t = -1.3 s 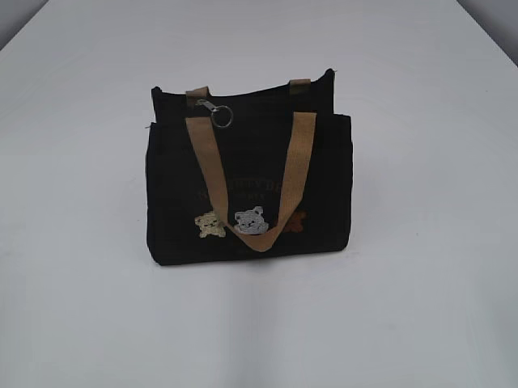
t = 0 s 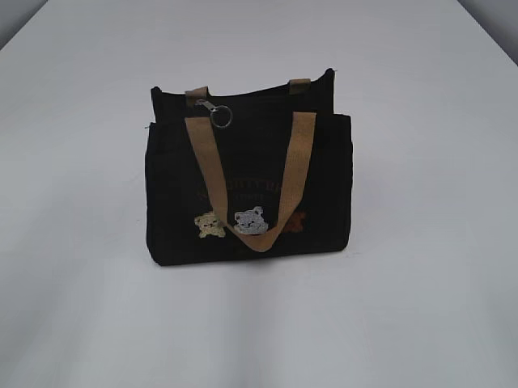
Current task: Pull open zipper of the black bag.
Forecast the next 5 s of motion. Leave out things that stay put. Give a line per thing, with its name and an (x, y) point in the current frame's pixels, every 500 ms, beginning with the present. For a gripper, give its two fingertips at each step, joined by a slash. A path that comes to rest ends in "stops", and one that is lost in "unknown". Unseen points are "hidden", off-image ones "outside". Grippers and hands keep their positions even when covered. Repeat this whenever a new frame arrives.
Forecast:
metal zipper pull with ring: (215, 113) (215, 113) (215, 114) (215, 116) (214, 115) (212, 112) (243, 105) (298, 107) (322, 113) stops
robot's left gripper: outside (113, 144)/(131, 166) (190, 161)/(193, 166) (187, 161)/(189, 164) (187, 161)/(189, 164) (187, 161)/(189, 164) (187, 161)/(189, 164) (187, 161)/(189, 164) (148, 187)/(168, 199) (25, 203)/(45, 205) outside
robot's right gripper: outside outside outside (397, 109)/(417, 90) (231, 113)/(244, 87) (213, 135)/(225, 111) (226, 99)/(226, 99) (357, 113)/(357, 113) (359, 130)/(390, 134) outside outside

